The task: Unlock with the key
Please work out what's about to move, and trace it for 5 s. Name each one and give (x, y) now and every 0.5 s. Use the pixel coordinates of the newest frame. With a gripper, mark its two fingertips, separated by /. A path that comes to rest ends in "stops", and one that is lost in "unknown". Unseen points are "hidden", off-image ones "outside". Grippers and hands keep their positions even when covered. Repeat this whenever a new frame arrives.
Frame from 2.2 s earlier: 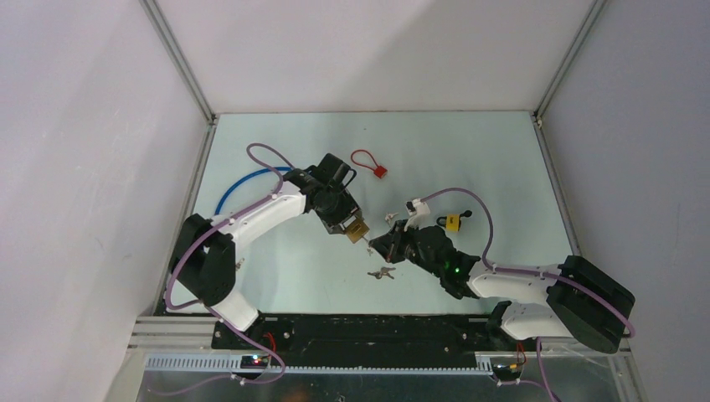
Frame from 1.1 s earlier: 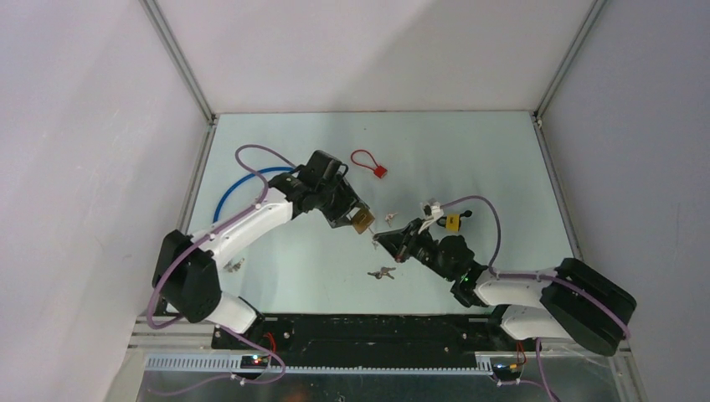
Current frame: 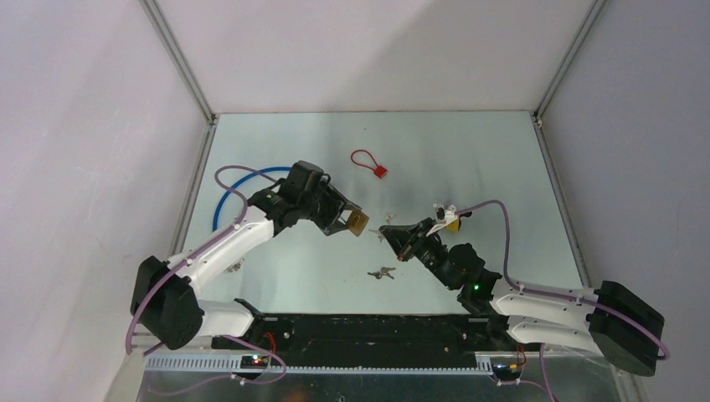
robot's left gripper: (348, 223)/(358, 209) (350, 218)/(359, 203) (352, 219)/(361, 204) (352, 219)/(361, 203) (353, 218)/(361, 203) (351, 219)/(358, 203) (349, 219)/(356, 203) (349, 215)/(354, 198) stops
robot's right gripper: (381, 227)/(381, 227) (380, 222)/(380, 222) (380, 219)/(380, 219) (380, 219)/(380, 219) (379, 219)/(379, 219) (375, 220)/(375, 220) (372, 221)/(372, 221) (373, 215)/(373, 215) (373, 213)/(373, 213) (368, 221)/(368, 221) (375, 216)/(375, 216)

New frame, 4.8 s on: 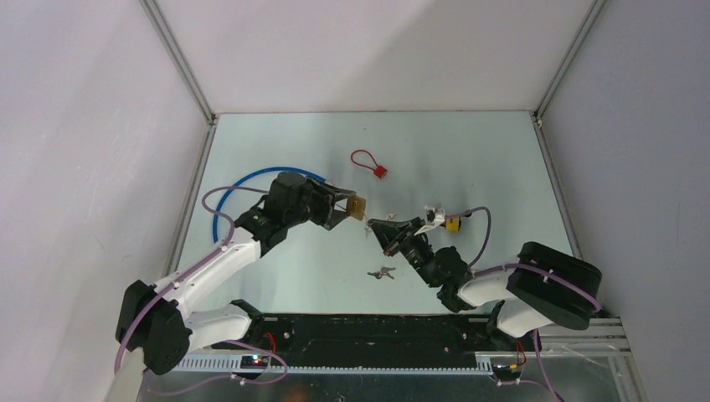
brass padlock: (352, 205) (352, 212) (350, 214) (347, 205) (343, 202) (337, 204) (338, 210) (338, 211) (337, 211) (333, 208) (325, 199)
silver keys on a ring: (367, 225) (369, 227) (365, 227) (364, 219) (356, 223) (354, 221) (352, 225) (353, 227) (349, 225) (345, 221) (337, 220)
robot's left gripper: (350, 210)/(354, 194) (349, 214)/(356, 200) (346, 219)/(353, 205) (346, 204)/(353, 191) (341, 205)/(350, 194) (331, 205)/(339, 193) (333, 212)/(342, 200) (333, 213)/(342, 200) (332, 214)/(341, 202) (329, 209)/(337, 197) (322, 204)/(329, 193)
robot's right gripper: (370, 218)/(370, 218) (373, 216)/(373, 216) (364, 220)/(364, 220) (366, 206)/(366, 206) (358, 213)/(358, 213) (368, 210)/(375, 212) (358, 227)/(366, 223) (351, 222)/(355, 219) (348, 221)/(348, 221) (345, 215)/(345, 215) (334, 215)/(334, 215)

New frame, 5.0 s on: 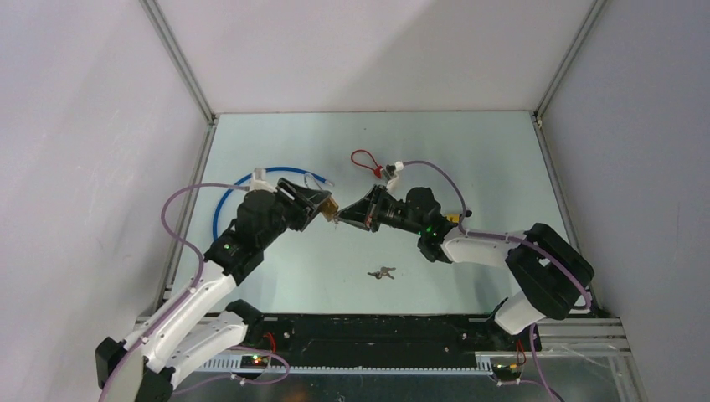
brass padlock: (324, 199) (330, 201) (332, 204) (333, 207) (341, 213) (348, 213) (349, 211) (351, 216) (339, 218) (334, 184) (311, 195)
silver keys on a ring: (336, 220) (348, 223) (346, 225) (348, 228) (357, 232) (366, 234) (368, 231) (368, 237) (351, 237) (349, 196) (330, 204)
robot's left gripper: (323, 205)/(329, 193) (329, 205)/(336, 194) (330, 209)/(337, 198) (329, 211)/(338, 200) (317, 207)/(329, 194) (323, 203)/(329, 196) (338, 198)/(340, 196) (343, 201)/(343, 201) (323, 212)/(323, 212) (327, 161)/(327, 161) (297, 194)/(297, 194)
robot's right gripper: (334, 215)/(334, 215) (346, 214)/(356, 214) (337, 223)/(355, 212) (334, 211)/(335, 210) (345, 219)/(348, 217) (353, 216)/(355, 215) (351, 215)/(352, 214) (358, 219)/(361, 217) (354, 238)/(374, 223) (366, 228)/(388, 216) (373, 230)/(394, 218)

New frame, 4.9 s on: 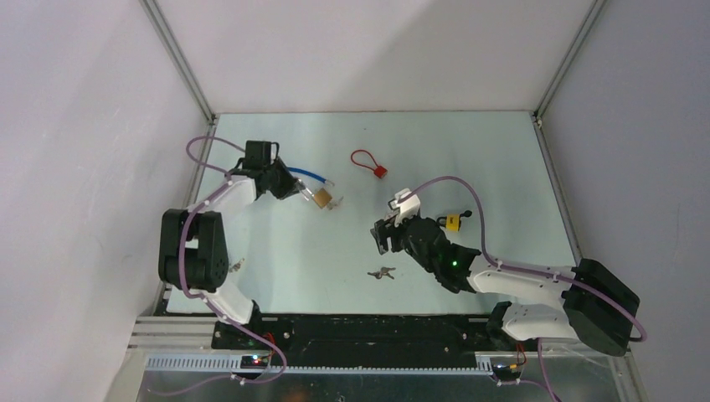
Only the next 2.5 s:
brass padlock: (317, 194) (285, 200) (277, 204) stops
silver keys on a ring: (335, 203) (307, 210) stops
robot's left gripper: (302, 188)/(302, 188) (265, 196)/(265, 196) (244, 208)/(258, 192) (213, 191)/(241, 174) (205, 201)/(241, 189) (197, 209)/(233, 194)
robot's right gripper: (372, 230)/(394, 217) (376, 227)/(398, 215) (411, 206)/(436, 202) (475, 190)/(509, 200) (506, 197)/(544, 210) (527, 202)/(565, 219)

